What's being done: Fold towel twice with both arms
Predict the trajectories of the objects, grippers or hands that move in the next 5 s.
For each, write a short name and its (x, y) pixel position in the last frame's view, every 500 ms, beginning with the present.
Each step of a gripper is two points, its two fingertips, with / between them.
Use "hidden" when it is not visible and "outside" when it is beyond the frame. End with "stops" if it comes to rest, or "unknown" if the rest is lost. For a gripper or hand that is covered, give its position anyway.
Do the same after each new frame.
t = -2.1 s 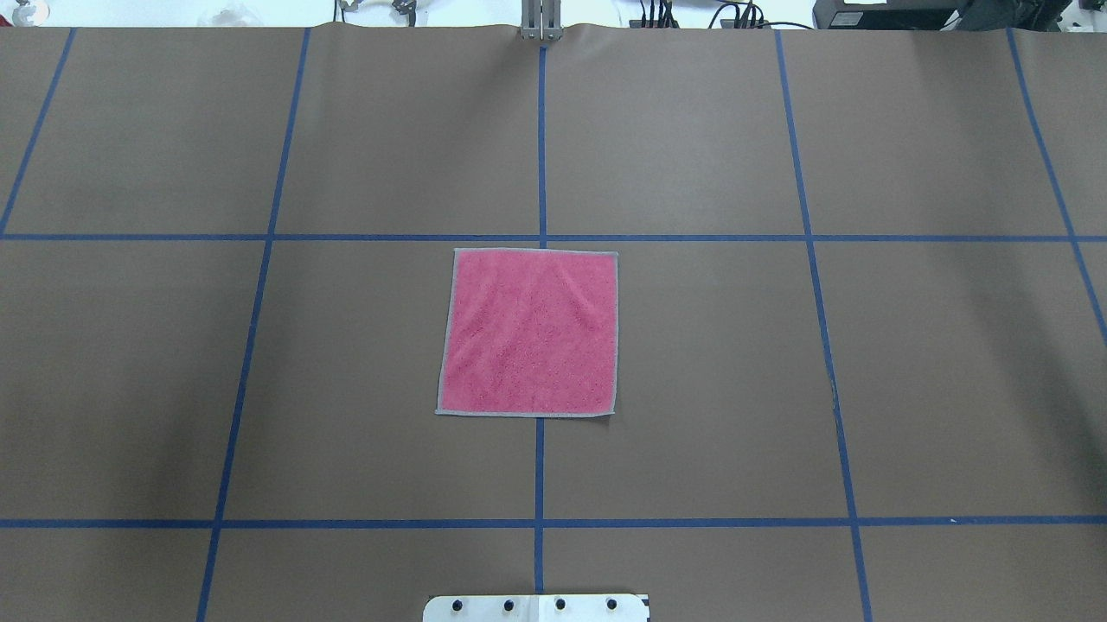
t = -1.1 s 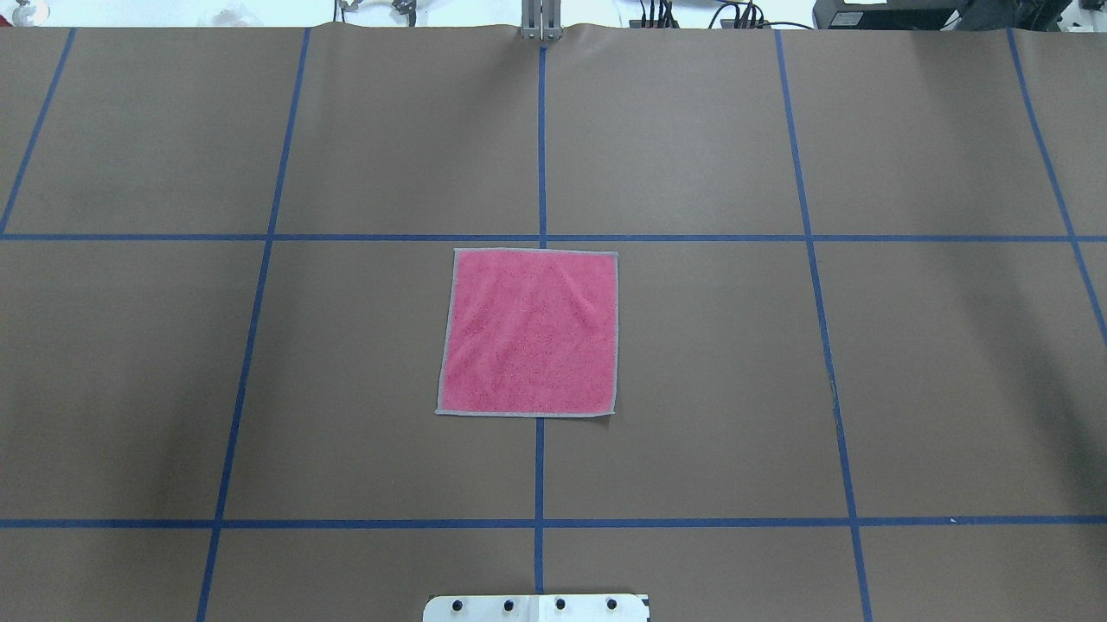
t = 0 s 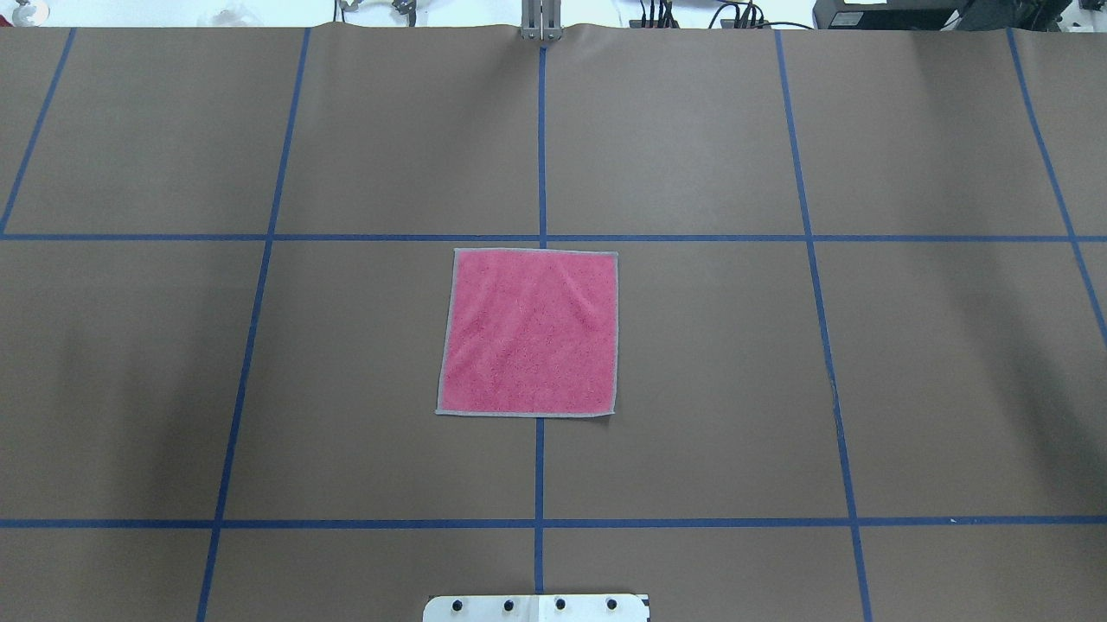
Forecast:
robot's left gripper: outside outside outside/(25, 168) (127, 190)/(183, 184) (264, 229)/(320, 217) (336, 265)/(395, 250) (351, 278)/(410, 263) stops
robot's right gripper: outside (1044, 174)/outside (922, 185)/(986, 188) (806, 210)/(870, 228) (710, 251)/(771, 277) (632, 302)/(687, 338) (592, 351)/(635, 389) (596, 377)/(633, 409) (595, 395)/(625, 420) (595, 398)/(623, 421) (594, 400)/(613, 416)

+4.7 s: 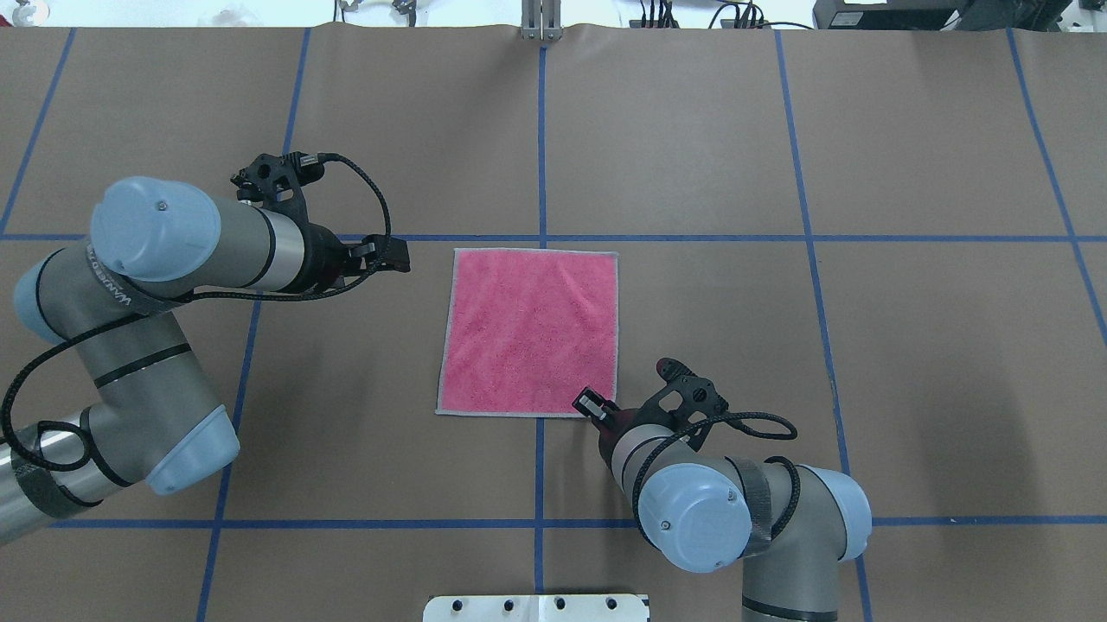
robot's left gripper: (346, 280)/(406, 265) (346, 281)/(405, 266) (345, 281)/(405, 266) (345, 280)/(405, 266) (364, 295)/(421, 270) (392, 328)/(440, 287) (413, 367)/(454, 322) (426, 403)/(462, 370) (431, 417)/(461, 391) (437, 421)/(464, 397) (441, 421)/(468, 398)
robot's right gripper: (592, 398)/(619, 419) (599, 402)/(610, 411) (601, 403)/(608, 409) (605, 395)/(606, 396) (606, 368)/(606, 369) (606, 361)/(607, 361) stops

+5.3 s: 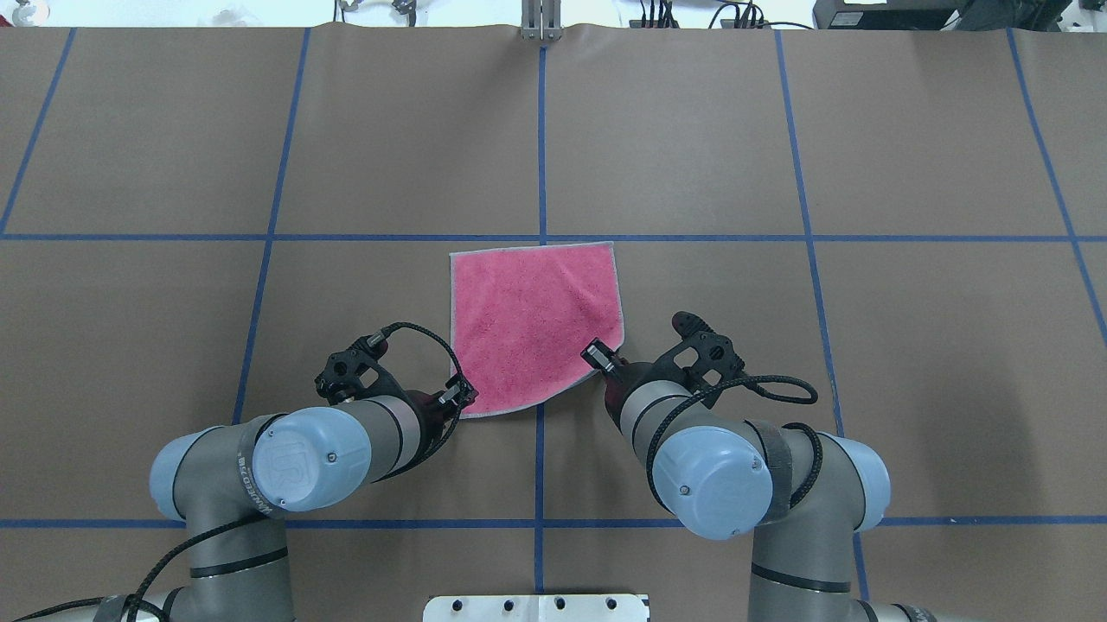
robot's left gripper: (441, 421)/(468, 397) (450, 419)/(477, 396) (449, 414)/(475, 393) (452, 410)/(472, 394) (454, 408)/(472, 394) (448, 410)/(475, 389) (447, 414)/(475, 393) (451, 412)/(472, 397) (455, 408)/(467, 399) (463, 399)/(464, 398) (475, 393)/(476, 392)

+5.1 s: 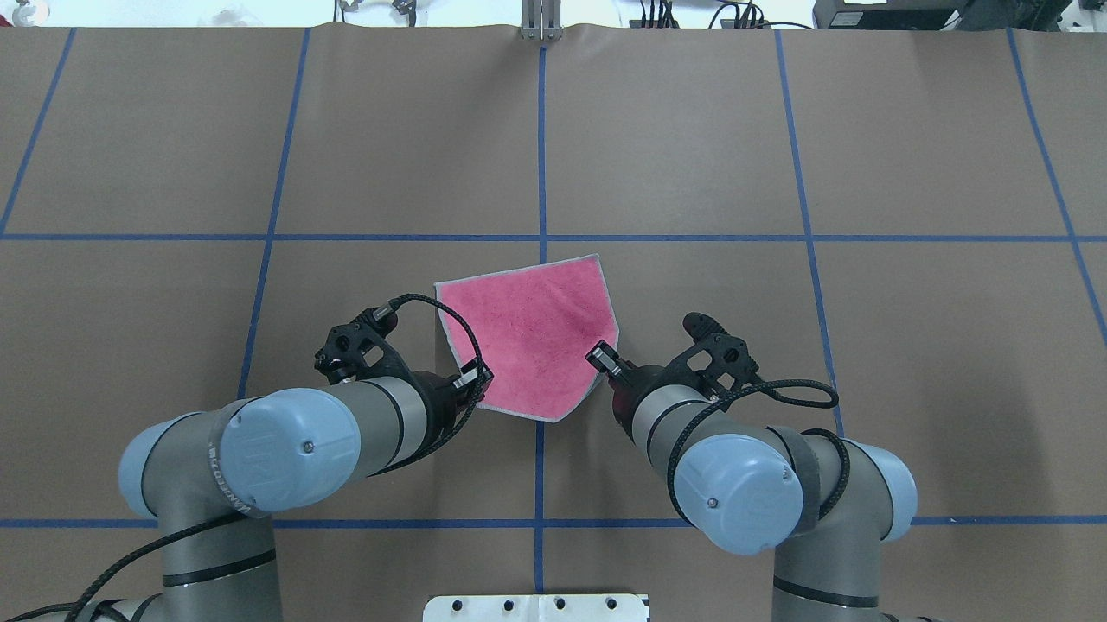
pink and grey towel: (533, 335) (531, 334) (529, 333) (521, 317) (521, 311) (521, 307) (523, 314) (525, 322) (530, 334) (536, 346) (535, 350)
robot's left gripper: (476, 393)/(477, 392) (472, 388)/(472, 387) (447, 350)/(448, 349) (430, 327)/(431, 327) (444, 301)/(445, 300) (443, 287)/(444, 286) (447, 290)/(448, 289) (471, 319)/(472, 318) (480, 367)/(481, 366) (469, 395)/(470, 395) (468, 408)/(470, 408)
robot's right gripper: (609, 361)/(610, 362) (609, 373)/(609, 373) (608, 343)/(608, 344) (600, 291)/(600, 291) (603, 262)/(603, 262) (589, 252)/(589, 253) (593, 254)/(593, 254) (589, 293)/(590, 294) (593, 348)/(594, 348) (607, 365)/(607, 365) (613, 371)/(613, 372)

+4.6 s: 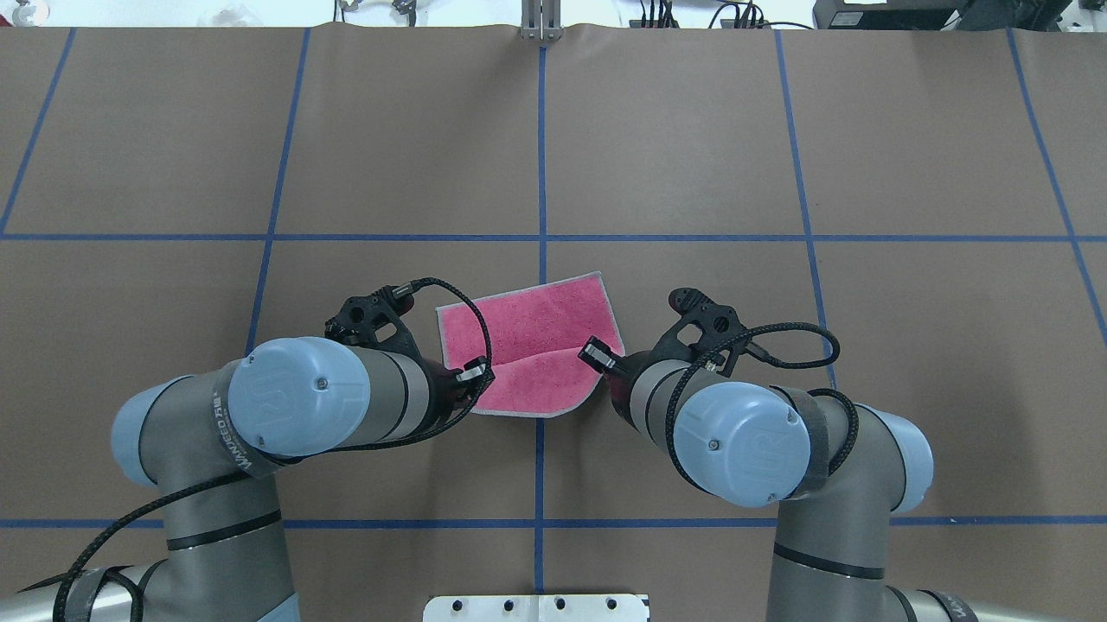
pink and grey towel: (536, 347) (535, 351) (533, 354) (531, 343) (530, 338) (530, 334) (529, 330) stops
robot's left gripper: (469, 397)/(470, 396) (469, 410)/(470, 409) (470, 413)/(471, 412) (466, 401)/(467, 401) (451, 378)/(452, 378) (446, 365)/(447, 365) (443, 353)/(444, 353) (439, 337)/(440, 336) (448, 328)/(449, 327) (428, 324)/(458, 309) (407, 315)/(467, 289)
robot's right gripper: (607, 366)/(608, 366) (613, 372)/(614, 372) (613, 368)/(614, 369) (621, 345)/(622, 345) (612, 328)/(613, 328) (612, 316)/(613, 317) (615, 311)/(616, 312) (613, 305)/(614, 305) (608, 299)/(609, 299) (607, 286)/(617, 292) (598, 252)/(638, 277)

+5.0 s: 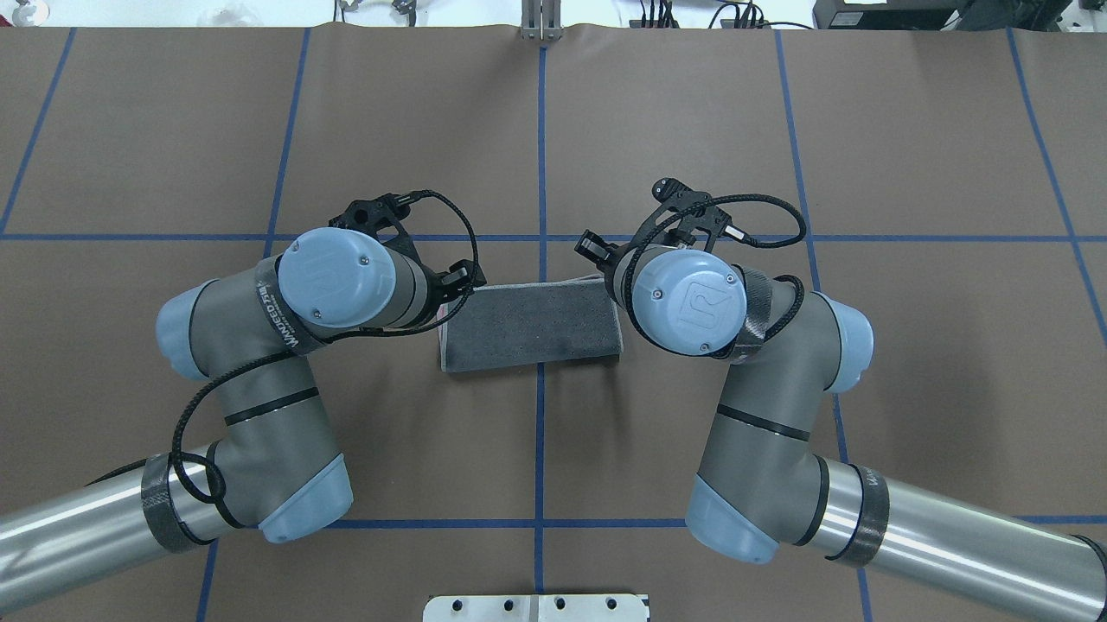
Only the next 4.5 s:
robot's left gripper: (407, 315)/(467, 289) (405, 318)/(466, 294) (388, 335)/(451, 315) (363, 356)/(427, 341) (404, 350)/(456, 331) (421, 349)/(458, 332) (429, 360)/(465, 341) (433, 367)/(467, 347) (438, 371)/(465, 355) (438, 373)/(462, 359)
robot's right gripper: (598, 252)/(637, 276) (600, 242)/(661, 270) (653, 227)/(718, 244) (668, 228)/(734, 242) (693, 203)/(761, 213) (703, 192)/(772, 202) stops

